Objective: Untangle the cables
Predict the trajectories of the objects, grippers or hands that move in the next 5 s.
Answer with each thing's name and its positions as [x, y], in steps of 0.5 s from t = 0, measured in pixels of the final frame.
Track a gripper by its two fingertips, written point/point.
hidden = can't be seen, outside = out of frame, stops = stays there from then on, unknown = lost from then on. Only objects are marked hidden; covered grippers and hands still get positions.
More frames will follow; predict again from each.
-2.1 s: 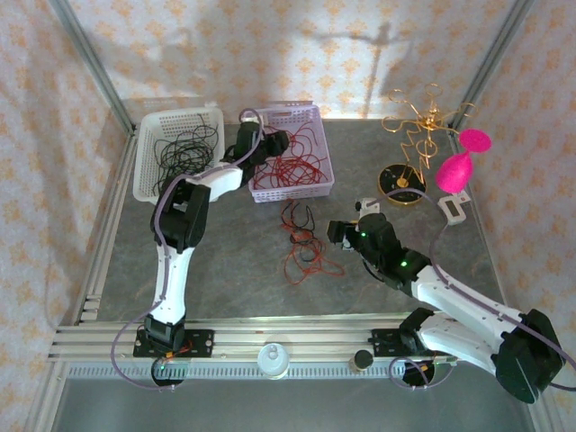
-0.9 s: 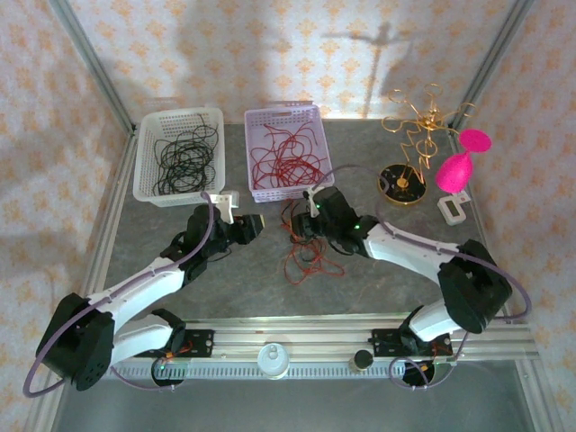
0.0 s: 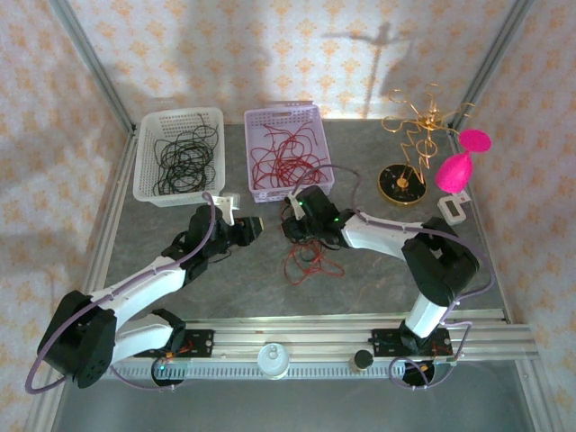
red cable: [296, 225] [297, 225] [297, 224] [301, 221] [302, 223] [302, 221] [302, 221] [301, 218] [298, 211] [301, 216] [303, 219]
robot's left gripper: [252, 221]/[261, 220] [251, 223]/[260, 223] [251, 224]/[260, 224] [261, 220]/[270, 223] [267, 218]/[274, 218] [278, 215]/[285, 211] [293, 207]/[298, 203] [296, 201]/[299, 198] [291, 179]/[291, 179] [302, 181]/[302, 181] [309, 197]/[309, 197]
robot's right gripper: [286, 227]/[292, 224] [285, 230]/[292, 226] [292, 226]/[292, 226] [303, 221]/[303, 221] [304, 225]/[304, 225] [308, 224]/[308, 224] [306, 224]/[306, 224] [304, 226]/[304, 226] [319, 225]/[321, 224] [324, 231]/[337, 226] [296, 214]/[309, 200]

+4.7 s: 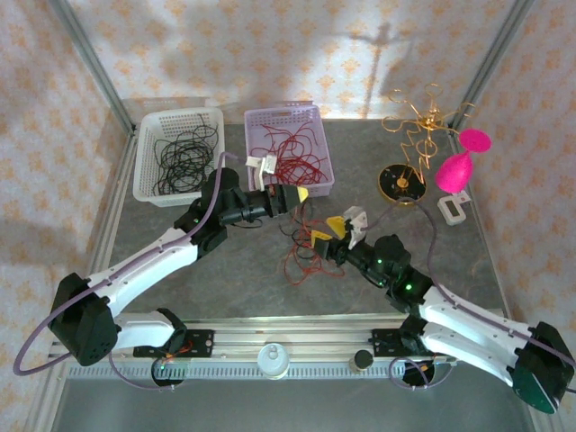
red cable: [304, 221] [302, 217] [302, 210] [305, 187] [299, 173] [274, 144] [198, 149] [243, 121] [246, 120] [284, 112] [293, 125]
black cable: [300, 236] [302, 235] [305, 235] [313, 240] stops
robot's left gripper: [306, 191]/[306, 191] [307, 201]/[307, 201] [304, 198]/[304, 198] [297, 169]/[297, 169] [282, 146]/[282, 146] [240, 114]/[240, 114] [230, 78]/[230, 78] [231, 64]/[231, 64] [260, 56]/[260, 56] [274, 38]/[274, 38] [287, 82]/[287, 82]
robot's right gripper: [314, 231]/[327, 221] [296, 194]/[306, 187] [302, 201]/[308, 199] [323, 205]/[327, 205] [330, 209]/[332, 210] [335, 211]/[336, 211] [333, 213]/[333, 213] [330, 204]/[333, 205] [336, 191]/[342, 192] [346, 202]/[353, 203] [351, 217]/[358, 218]

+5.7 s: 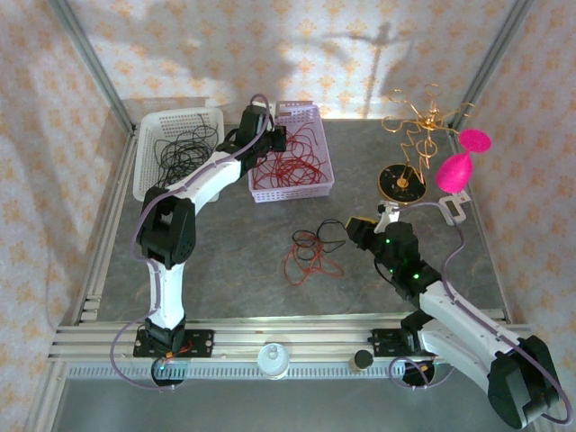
red cable: [303, 262] [303, 262] [303, 262] [303, 262] [303, 262] [304, 262] [298, 258] [285, 248] [281, 243] [285, 241] [287, 232]
red cable: [317, 258] [317, 258] [317, 258] [317, 258] [317, 258] [317, 259] [310, 259] [291, 258] [280, 258] [285, 261] [285, 262]
black cable: [317, 240] [317, 240] [317, 240] [317, 240] [317, 240] [317, 240] [314, 242] [304, 247] stops
robot's left gripper: [281, 131]/[281, 131] [280, 152]/[288, 152] [276, 162]/[285, 162] [271, 204]/[282, 205] [267, 263]/[284, 261] [279, 278]/[290, 275] [287, 268]/[287, 268] [268, 241]/[268, 242] [273, 229]/[273, 229] [282, 226]/[282, 226] [273, 207]/[273, 207]
robot's right gripper: [351, 218]/[358, 219] [351, 222]/[359, 223] [348, 227]/[359, 228] [345, 227]/[357, 228] [344, 240]/[355, 241] [343, 243]/[355, 243] [342, 242]/[353, 242] [317, 230]/[328, 224] [287, 222]/[296, 212] [292, 209]/[299, 206] [302, 219]/[307, 218]

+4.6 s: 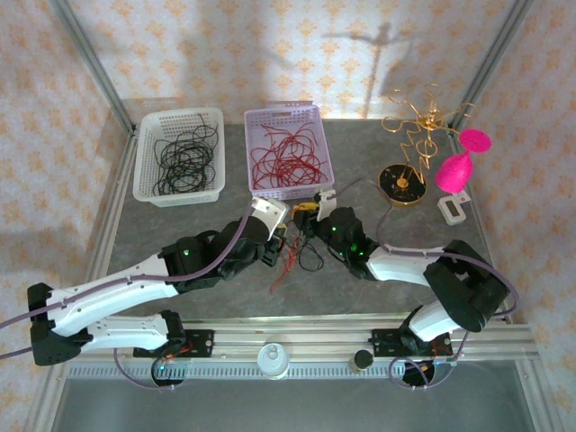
red cable: [286, 241] [287, 229] [289, 217] [290, 205] [287, 187] [284, 168] [281, 149] [284, 133] [288, 144] [290, 160] [290, 161]
red cable: [286, 262] [285, 262] [283, 262] [282, 263] [284, 259] [287, 256] [289, 252] stops
robot's left gripper: [281, 225]/[281, 225] [271, 204]/[271, 204] [271, 194]/[271, 194] [281, 194]/[281, 194] [280, 180]/[281, 180] [266, 150]/[266, 150] [259, 130]/[260, 131] [262, 103]/[262, 103] [277, 121]/[277, 121] [276, 155]/[276, 155] [271, 157]/[279, 155]
robot's right gripper: [295, 207]/[301, 206] [304, 224]/[311, 223] [294, 238]/[303, 226] [271, 225]/[280, 213] [280, 229]/[284, 226] [287, 234]/[291, 231] [293, 223]/[301, 218] [329, 222]/[339, 220] stops

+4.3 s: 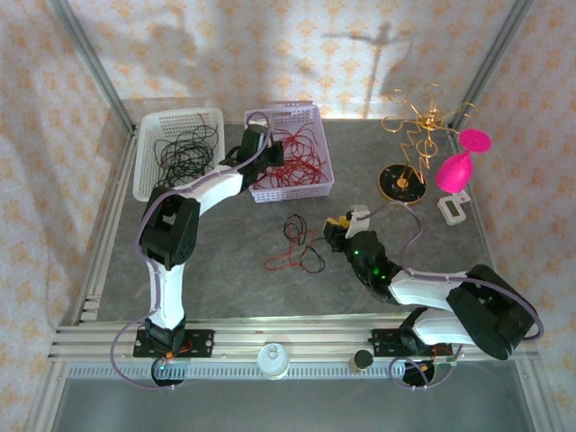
robot's left gripper: [277, 147]/[277, 147] [274, 155]/[277, 155] [259, 152]/[274, 150] [250, 215]/[262, 214] [249, 246]/[261, 244] [248, 248]/[260, 246] [246, 247]/[258, 245] [245, 249]/[257, 247] [245, 249]/[257, 247] [245, 250]/[257, 248] [245, 243]/[256, 241]
robot's right gripper: [330, 219]/[340, 218] [329, 219]/[339, 218] [328, 221]/[339, 220] [320, 220]/[330, 220] [297, 248]/[304, 248] [298, 251]/[306, 253] [297, 253]/[305, 255] [301, 251]/[309, 253] [298, 256]/[305, 258] [297, 256]/[300, 258] [301, 243]/[301, 243]

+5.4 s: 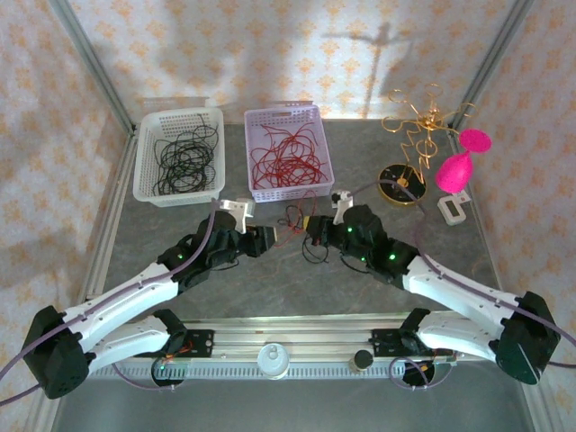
red cable: [295, 223] [300, 229] [300, 227] [300, 227] [299, 227] [297, 228] [296, 227] [299, 221] [304, 217] [308, 211] [309, 203]
robot's left gripper: [263, 229]/[274, 230] [285, 238]/[293, 244] [292, 239]/[299, 247] [294, 242]/[294, 242] [294, 240]/[294, 240] [293, 241]/[293, 241] [294, 245]/[294, 245] [289, 247]/[289, 247] [290, 239]/[290, 239] [272, 199]/[273, 199] [273, 165]/[274, 165]
robot's right gripper: [307, 220]/[307, 220] [311, 217]/[311, 217] [310, 220]/[310, 220] [309, 218]/[310, 218] [308, 212]/[314, 213] [302, 217]/[306, 222] [296, 206]/[297, 209] [309, 190]/[309, 190] [336, 192]/[336, 192] [343, 211]/[343, 211] [339, 219]/[339, 219]

